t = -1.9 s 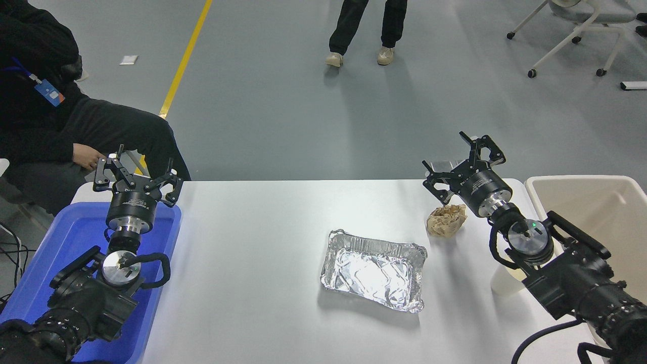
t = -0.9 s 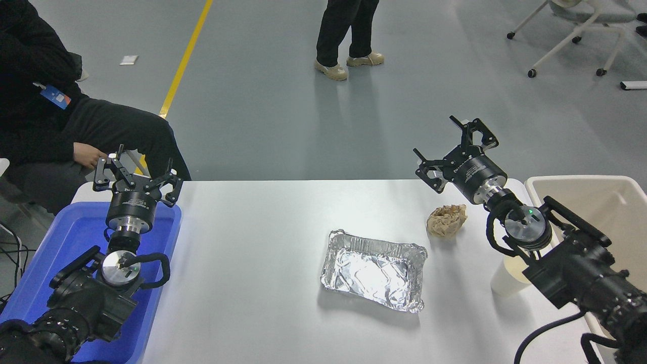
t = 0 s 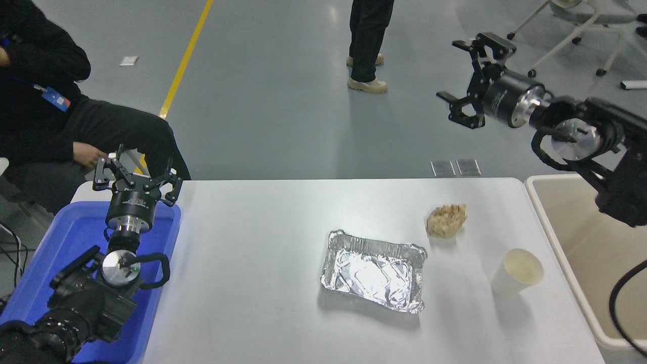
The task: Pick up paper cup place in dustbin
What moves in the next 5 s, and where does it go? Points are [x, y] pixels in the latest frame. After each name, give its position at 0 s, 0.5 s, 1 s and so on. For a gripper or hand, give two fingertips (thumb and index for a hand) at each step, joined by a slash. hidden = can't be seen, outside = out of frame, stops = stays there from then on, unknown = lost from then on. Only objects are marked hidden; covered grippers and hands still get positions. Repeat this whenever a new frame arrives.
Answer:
human hand on the left: [106, 156]/[101, 166] [106, 156]/[101, 166] [106, 155]/[101, 165] [106, 155]/[101, 165] [106, 156]/[101, 166] [106, 156]/[101, 166] [105, 156]/[100, 166] [102, 156]/[97, 167] [91, 154]/[89, 168] stops
human hand on the right: outside outside outside outside outside outside outside [96, 158]/[105, 165] [89, 161]/[97, 172] [86, 164]/[92, 176] [87, 164]/[93, 176]
robot's right gripper: [454, 40]/[441, 89] [437, 41]/[455, 84] [422, 126]/[466, 138] [419, 192]/[470, 188] [435, 244]/[491, 246] [466, 246]/[522, 244] [506, 225]/[556, 219] [528, 226]/[575, 220] [539, 245]/[585, 241] [535, 260]/[579, 258] [532, 271]/[576, 271]

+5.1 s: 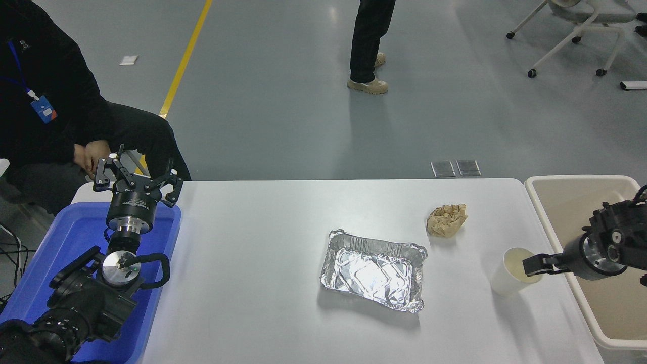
white paper cup: [517, 272] [518, 273] [526, 266] [545, 230] [592, 186] [637, 146] hidden hidden hidden [643, 257] hidden
human hand on the right: [87, 164]/[93, 176] [87, 164]/[93, 176] [87, 164]/[93, 176] [87, 163]/[93, 172] [87, 163]/[93, 173] [87, 162]/[93, 171] [84, 164]/[90, 172] [81, 157]/[87, 168] [79, 139]/[95, 149] [78, 139]/[95, 148] [77, 146]/[87, 159]
robot's right gripper: [531, 273]/[574, 273] [545, 276]/[545, 276] [542, 269]/[542, 269] [563, 228]/[563, 228] [617, 183]/[617, 183] outside outside outside outside outside [646, 251]/[645, 292]

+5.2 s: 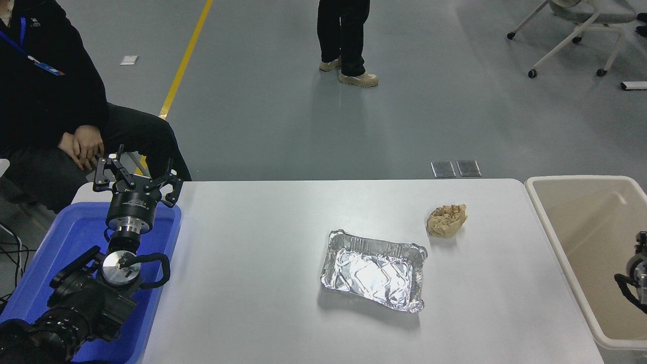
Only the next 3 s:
robot's right gripper: [641, 241]/[640, 282] [617, 197]/[619, 236] [600, 124]/[619, 160] [569, 100]/[604, 128] [504, 121]/[548, 136] [450, 177]/[500, 178] [419, 200]/[472, 198]

